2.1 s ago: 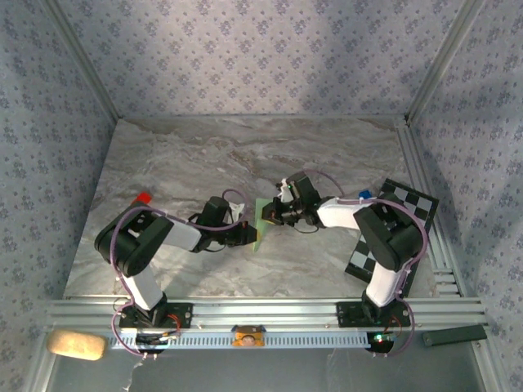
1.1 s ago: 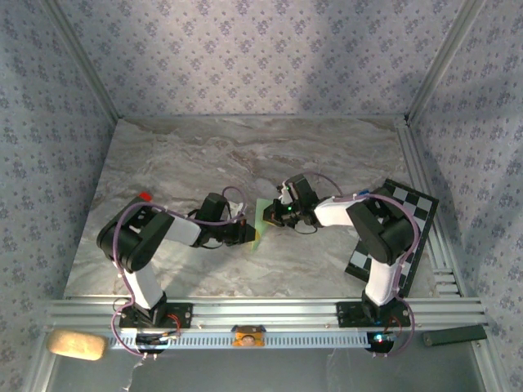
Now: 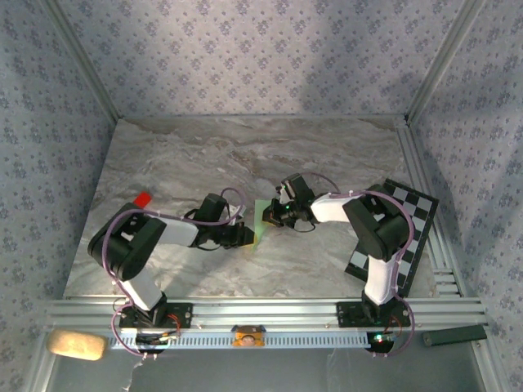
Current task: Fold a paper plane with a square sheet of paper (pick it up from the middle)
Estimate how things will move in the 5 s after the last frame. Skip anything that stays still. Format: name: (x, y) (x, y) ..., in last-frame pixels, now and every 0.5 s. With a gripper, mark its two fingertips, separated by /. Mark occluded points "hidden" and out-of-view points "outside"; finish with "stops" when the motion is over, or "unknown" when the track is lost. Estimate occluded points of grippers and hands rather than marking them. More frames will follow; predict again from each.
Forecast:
robot's left gripper: (256, 242)/(257, 241) (255, 240)/(258, 239) (257, 237)/(257, 237) (257, 240)/(257, 240) (255, 242)/(255, 242) (254, 245)/(254, 245) (252, 248)/(253, 247) (252, 249)/(252, 249) (250, 251)/(250, 251) (243, 258)/(246, 257) (258, 229)/(258, 229)

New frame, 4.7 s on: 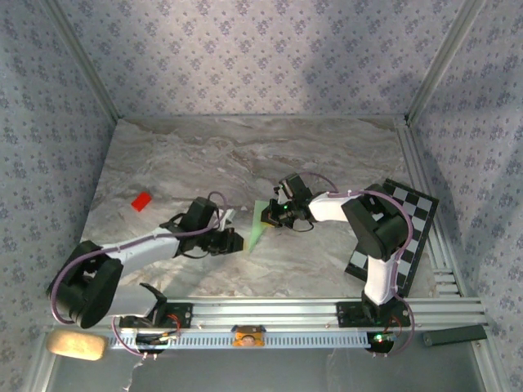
robot's left gripper: (245, 248)/(246, 248) (264, 231)/(264, 231) (260, 241)/(260, 241) (254, 246)/(254, 246) (244, 256)/(244, 256) (251, 236)/(251, 236) (262, 229)/(262, 229) (260, 232)/(260, 232) (258, 236)/(258, 236) stops
robot's right gripper: (262, 221)/(262, 221) (262, 221)/(262, 221) (262, 221)/(262, 221) (262, 221)/(262, 221) (262, 221)/(262, 221) (262, 221)/(262, 221) (262, 221)/(262, 221) (262, 221)/(262, 221) (271, 210)/(271, 210) (263, 221)/(263, 221) (276, 208)/(276, 208)

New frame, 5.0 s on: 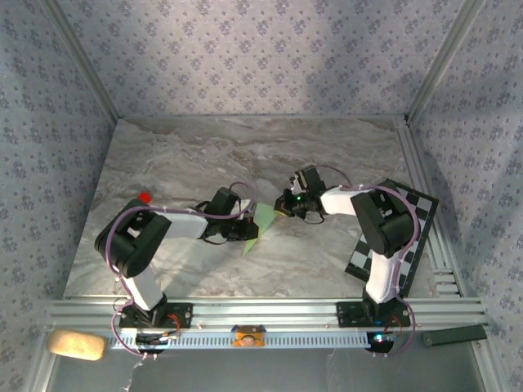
robot's left gripper: (258, 236)/(258, 236) (258, 237)/(258, 237) (258, 237)/(258, 237) (258, 237)/(258, 237) (258, 237)/(258, 237) (258, 238)/(258, 238) (258, 238)/(258, 238) (256, 236)/(257, 236) (261, 235)/(263, 235) (251, 252)/(252, 252) (239, 253)/(239, 253)
robot's right gripper: (276, 209)/(276, 209) (283, 196)/(284, 197) (268, 214)/(269, 214) (281, 206)/(281, 206) (269, 209)/(270, 209) (264, 218)/(265, 218) (266, 216)/(266, 216) stops

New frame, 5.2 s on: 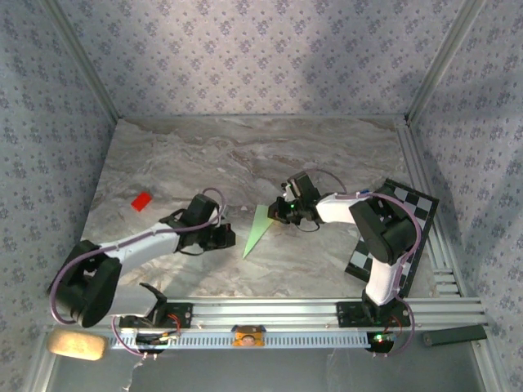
green folded paper: (260, 226) (260, 226) (261, 225) (261, 225) (262, 224) (263, 224) (263, 224) (259, 222) (254, 219) stops
robot's left gripper: (235, 242)/(235, 242) (243, 233)/(247, 232) (248, 235)/(251, 233) (250, 235)/(253, 233) (253, 233)/(256, 232) (256, 231)/(258, 230) (260, 234)/(261, 233) (256, 228)/(256, 228) (250, 227)/(250, 227) stops
robot's right gripper: (268, 216)/(269, 216) (273, 213)/(277, 214) (271, 220)/(275, 222) (272, 225)/(274, 226) (271, 225)/(273, 226) (270, 225)/(273, 226) (270, 225)/(273, 226) (270, 220)/(274, 222) (272, 215)/(277, 218) (269, 213)/(277, 217) (253, 210)/(260, 214)

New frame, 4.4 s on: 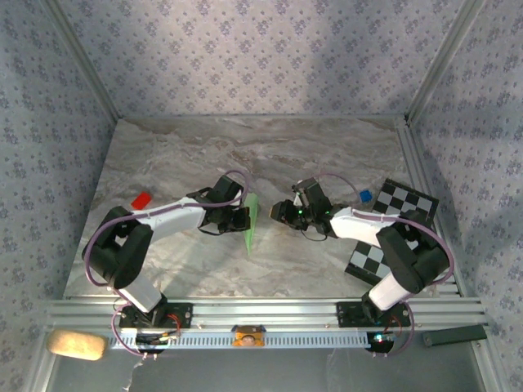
robot's left gripper: (248, 226)/(248, 226) (246, 227)/(246, 227) (247, 227)/(247, 227) (248, 229)/(250, 229) (249, 230)/(252, 230) (250, 232)/(253, 232) (250, 232)/(252, 232) (249, 224)/(252, 224) (249, 220)/(255, 220) (248, 217)/(256, 217) (247, 217)/(256, 216)
robot's right gripper: (272, 214)/(279, 218) (255, 208)/(263, 212) (257, 216)/(260, 218) (260, 221)/(261, 222) (259, 222)/(260, 222) (260, 223)/(261, 223) (261, 222)/(264, 224) (284, 212)/(289, 215) (292, 209)/(297, 212) (303, 205)/(309, 209) (306, 207)/(312, 212)

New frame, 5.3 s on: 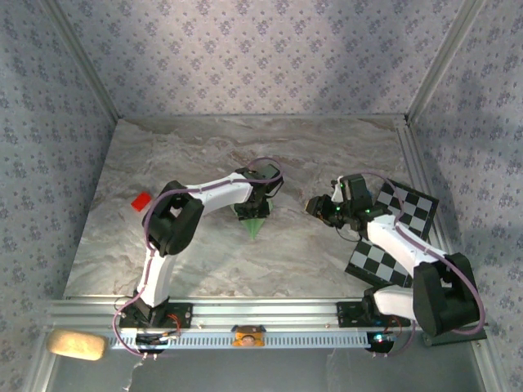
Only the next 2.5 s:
robot's left gripper: (246, 217)/(256, 216) (244, 209)/(257, 207) (195, 191)/(225, 186) (124, 207)/(153, 196) (141, 191)/(169, 186) (146, 191)/(173, 187)
robot's right gripper: (307, 208)/(313, 212) (309, 208)/(316, 213) (337, 176)/(359, 181) (348, 175)/(371, 175) (349, 187)/(372, 186) (345, 191)/(373, 190)

